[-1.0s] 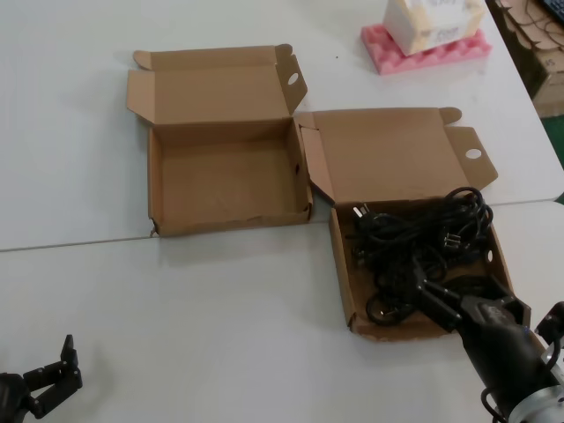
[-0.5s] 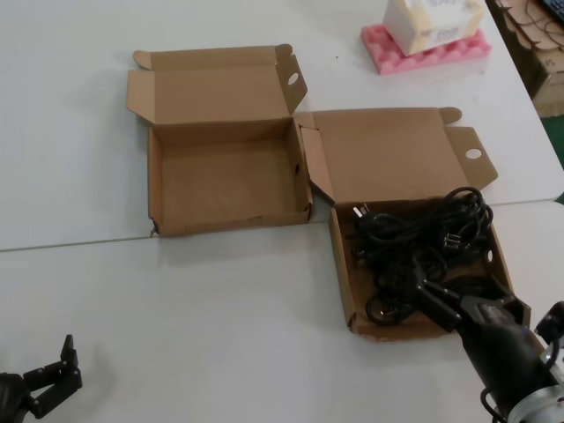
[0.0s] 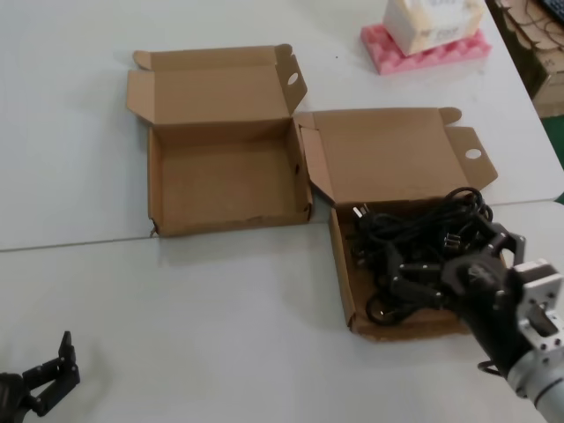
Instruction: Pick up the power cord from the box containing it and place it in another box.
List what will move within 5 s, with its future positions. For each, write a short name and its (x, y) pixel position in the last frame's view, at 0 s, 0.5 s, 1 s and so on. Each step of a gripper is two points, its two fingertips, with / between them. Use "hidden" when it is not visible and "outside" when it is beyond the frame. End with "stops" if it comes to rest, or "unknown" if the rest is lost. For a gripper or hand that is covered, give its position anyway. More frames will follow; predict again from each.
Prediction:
black bundled power cord: (428, 222) (428, 222) (430, 223) (431, 225) (432, 225) (399, 203) (317, 146) (243, 153) (253, 152) (246, 159) (242, 164)
robot's left gripper: outside/(95, 317) (10, 315)/(88, 313) (33, 308)/(71, 307) (46, 306)/(60, 305) stops
robot's right gripper: (394, 246)/(480, 218) (365, 267)/(427, 205) (370, 265)/(423, 209) (378, 253)/(418, 216) (375, 242)/(403, 217) (376, 224)/(386, 215) (283, 139)/(293, 131) (201, 156)/(206, 146) (208, 156)/(211, 147) (208, 152)/(214, 139) (193, 140)/(208, 112)

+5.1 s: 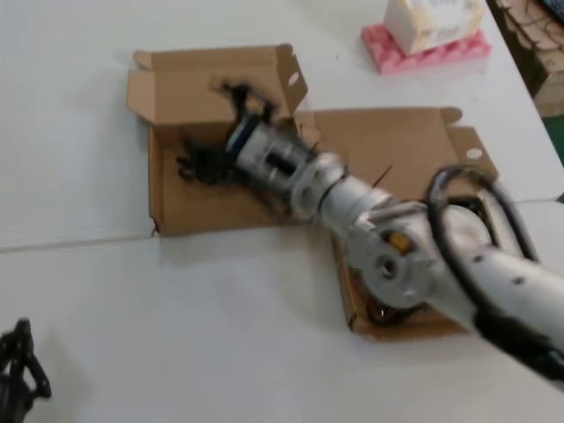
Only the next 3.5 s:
robot's left gripper: (49, 305)/(57, 305) (49, 305)/(57, 305) (48, 305)/(58, 305) (41, 306)/(64, 306) (24, 310)/(78, 309) (4, 317)/(92, 316) outside/(96, 319) outside/(97, 319)
robot's right gripper: (192, 117)/(213, 82) (230, 58)/outside (237, 107)/(316, 51) (265, 147)/(352, 110) (310, 185)/(394, 169) (367, 229)/(445, 231) (412, 264)/(488, 276) (413, 264)/(488, 277)

